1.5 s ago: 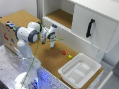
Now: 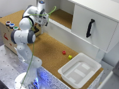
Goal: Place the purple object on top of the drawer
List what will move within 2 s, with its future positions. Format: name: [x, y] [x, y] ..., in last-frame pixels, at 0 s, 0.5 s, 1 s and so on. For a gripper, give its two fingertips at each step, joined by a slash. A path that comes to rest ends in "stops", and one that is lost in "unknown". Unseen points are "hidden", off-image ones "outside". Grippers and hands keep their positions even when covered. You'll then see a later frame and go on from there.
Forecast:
gripper: [42, 24]/[40, 23] [33, 19]/[31, 19] [32, 18]/[29, 19] [32, 19]/[30, 20] [33, 18]/[30, 19]

